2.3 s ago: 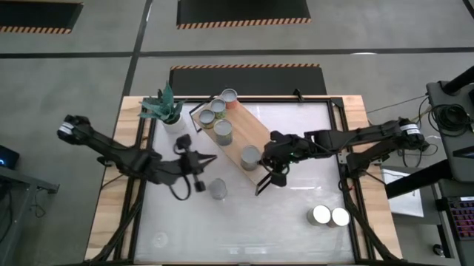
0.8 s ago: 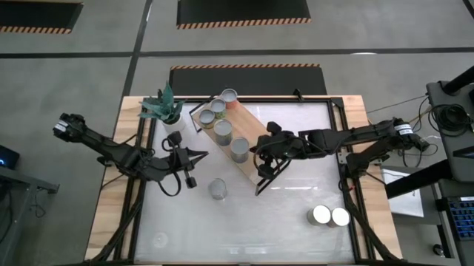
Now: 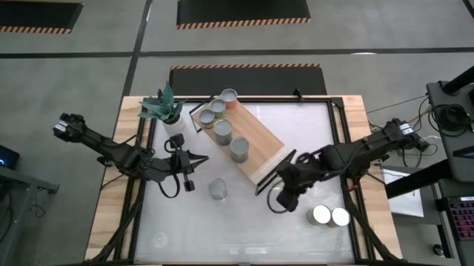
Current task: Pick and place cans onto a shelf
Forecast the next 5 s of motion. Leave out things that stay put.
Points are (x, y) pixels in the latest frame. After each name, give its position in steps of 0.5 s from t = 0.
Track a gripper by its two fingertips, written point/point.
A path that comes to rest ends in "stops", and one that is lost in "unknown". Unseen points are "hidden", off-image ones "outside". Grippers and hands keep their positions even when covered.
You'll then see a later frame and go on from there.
can with yellow-green label: (318, 216) hidden hidden hidden hidden (305, 215) (296, 214) stops
robot's left gripper: (208, 158)/(208, 158) (208, 158)/(208, 158) (209, 157)/(209, 157) (209, 157)/(209, 157) (209, 157)/(209, 157) (209, 157)/(209, 157) (210, 164)/(210, 164) (216, 182)/(216, 182) (227, 193)/(227, 193) (231, 194)/(231, 194) (231, 193)/(231, 193)
robot's right gripper: (282, 197)/(282, 197) (313, 226)/(314, 225) (311, 221)/(318, 216) (313, 219)/(314, 218) (311, 215)/(311, 215) (308, 214)/(308, 214) (301, 215)/(301, 215) (292, 208)/(292, 208) (305, 213)/(306, 209) (309, 219)/(311, 203) (303, 224)/(303, 206)

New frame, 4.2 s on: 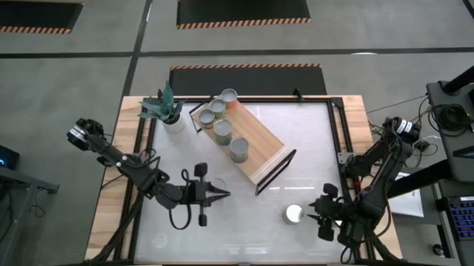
can with yellow-green label: (293, 214) (293, 214) (293, 214) (293, 214) (292, 214) (293, 215) (283, 194) (272, 171) (261, 145) (249, 120) (244, 115)
robot's left gripper: (230, 194)/(230, 194) (230, 194)/(230, 194) (231, 193)/(231, 193) (231, 193)/(231, 193) (231, 193)/(231, 193) (231, 193)/(231, 193) (225, 188)/(225, 188) (219, 185)/(219, 185) (217, 184)/(217, 184) (213, 181)/(213, 181) (213, 180)/(213, 180)
robot's right gripper: (308, 216)/(309, 207) (307, 226)/(307, 207) (302, 226)/(301, 207) (298, 225)/(296, 206) (294, 223)/(293, 206) (295, 225)/(293, 208) (292, 218)/(288, 198) (274, 168)/(272, 149) (263, 125)/(262, 109) (251, 118)/(248, 104) (247, 120)/(243, 106)

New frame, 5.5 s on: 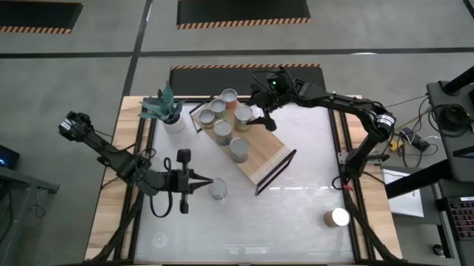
robot's left gripper: (213, 181)/(213, 181) (213, 180)/(213, 180) (213, 180)/(213, 180) (209, 181)/(209, 181) (208, 184)/(208, 184) (208, 184)/(208, 184) (208, 184)/(208, 184) (207, 188)/(207, 188) (212, 198)/(212, 198) (219, 192)/(219, 199) (219, 195)/(219, 196)
robot's right gripper: (246, 121)/(242, 108) (247, 123)/(242, 107) (249, 121)/(245, 106) (256, 125)/(252, 109) (258, 127)/(258, 121) (253, 120)/(253, 119) (250, 118)/(250, 117) (254, 122)/(254, 122) (264, 157)/(263, 156) (269, 178)/(269, 177) (270, 180)/(270, 180)

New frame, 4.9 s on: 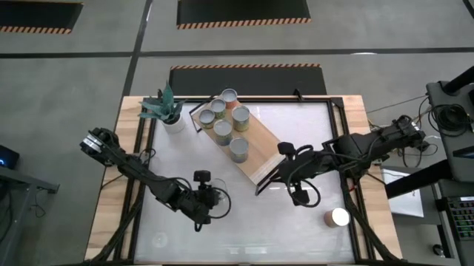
can with green label: (218, 189) (220, 200) (230, 215) (235, 224) (239, 225) (243, 223) (245, 219) (256, 200) (262, 166) (264, 133) (260, 126)
robot's left gripper: (219, 194)/(219, 197) (219, 203)/(219, 203) (224, 222)/(224, 222) (226, 235)/(226, 235) (230, 238)/(230, 238) (235, 233)/(235, 233) (235, 231)/(235, 231) (227, 215)/(224, 221) (221, 209)/(218, 216) (213, 196)/(211, 203) (209, 193)/(208, 200)
robot's right gripper: (270, 180)/(270, 180) (270, 186)/(270, 186) (267, 204)/(266, 202) (255, 226)/(249, 208) (250, 236)/(240, 215) (247, 236)/(237, 216) (247, 233)/(239, 217) (256, 213)/(250, 196) (262, 167)/(262, 148) (263, 139)/(264, 124) (257, 132)/(259, 118)

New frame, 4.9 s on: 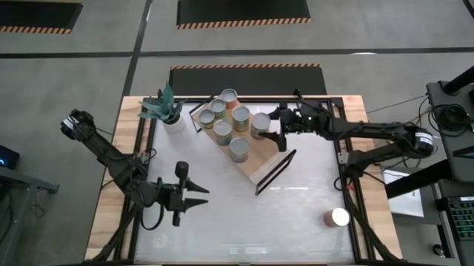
robot's right gripper: (259, 131)/(260, 117) (255, 133)/(257, 120) (256, 137)/(257, 121) (257, 137)/(258, 121) (267, 136)/(269, 120) (284, 160)/(280, 146) (293, 193)/(301, 182) (325, 233)/(339, 223) (333, 238)/(346, 227) (335, 230)/(348, 219) (335, 224)/(341, 218)

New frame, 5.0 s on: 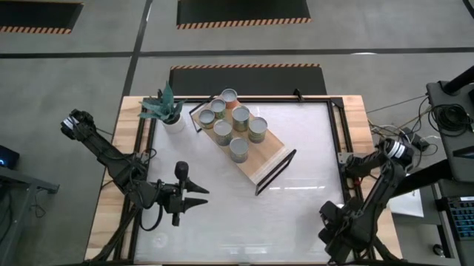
can with orange label: hidden (324, 214) (307, 212) (300, 214) (298, 214) (298, 214) (298, 214) (298, 214) (292, 208) (276, 184) (262, 160)
robot's right gripper: (335, 224)/(341, 218) (328, 218)/(328, 218) (315, 212)/(315, 212) (309, 213)/(309, 213) (299, 216)/(300, 214) (296, 221)/(302, 205) (299, 224)/(305, 204) (296, 221)/(303, 205) (296, 216)/(303, 200) (276, 189)/(282, 170) (263, 163)/(269, 145)

